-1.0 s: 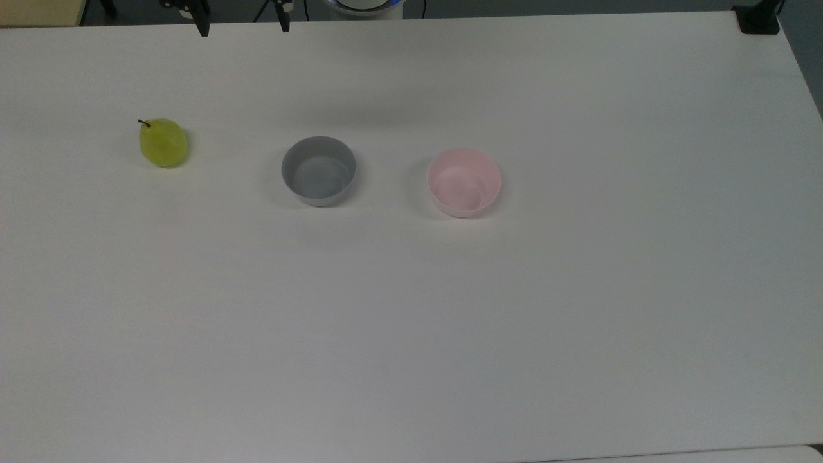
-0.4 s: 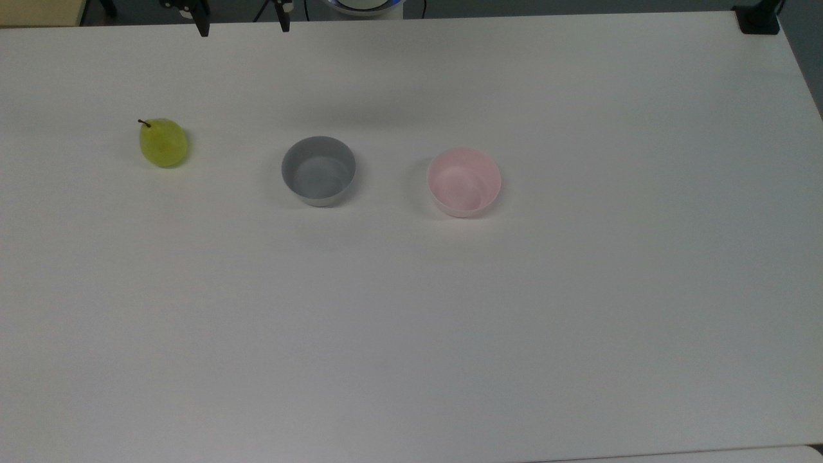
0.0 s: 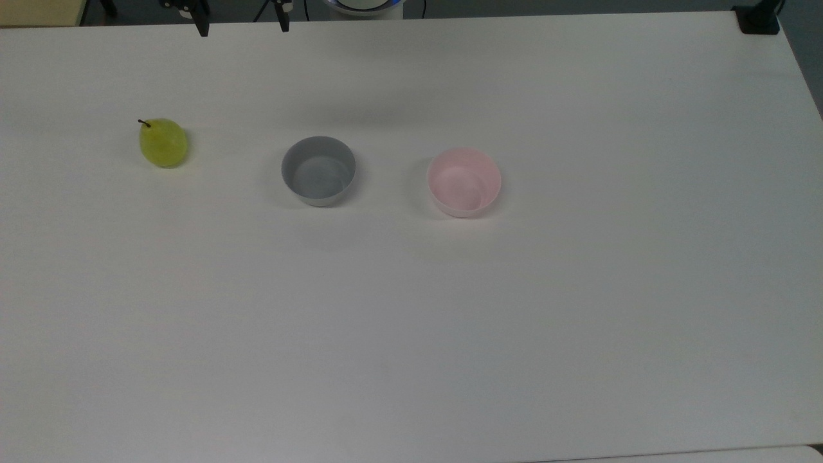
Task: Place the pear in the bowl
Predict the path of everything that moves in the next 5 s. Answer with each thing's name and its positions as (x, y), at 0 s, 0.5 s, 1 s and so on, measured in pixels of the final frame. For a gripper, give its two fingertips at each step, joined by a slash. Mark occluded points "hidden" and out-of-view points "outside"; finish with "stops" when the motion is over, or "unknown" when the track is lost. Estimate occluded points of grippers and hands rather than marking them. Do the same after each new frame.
green pear: (163, 143) (163, 143) (163, 143) (163, 143) (163, 143) (163, 143) (163, 143) (163, 143) (162, 144) (151, 129) (153, 93)
gripper: (209, 32)/(283, 28) (208, 31)/(282, 28) (188, 26)/(262, 23) (137, 29)/(212, 21) (97, 79)/(166, 75) (119, 114)/(179, 110) (129, 137)/(187, 132) (131, 140)/(185, 135) (138, 148)/(176, 145) (128, 140)/(167, 137) (108, 83)/(155, 79)

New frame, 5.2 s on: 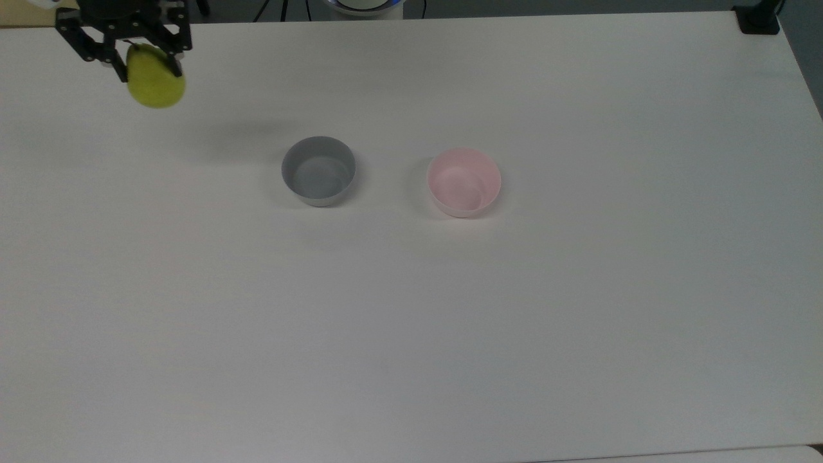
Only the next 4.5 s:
green pear: (156, 77) (233, 83) (356, 109) (444, 147) (469, 172) (471, 179) (465, 184) (457, 186) stops
gripper: (125, 78)/(173, 73) (201, 84)/(250, 79) (329, 109)/(378, 104) (424, 152)/(467, 145) (452, 178)/(491, 171) (453, 186)/(490, 180) (449, 189)/(487, 184) (438, 177)/(495, 174) (393, 117)/(459, 120) (276, 26)/(346, 40)

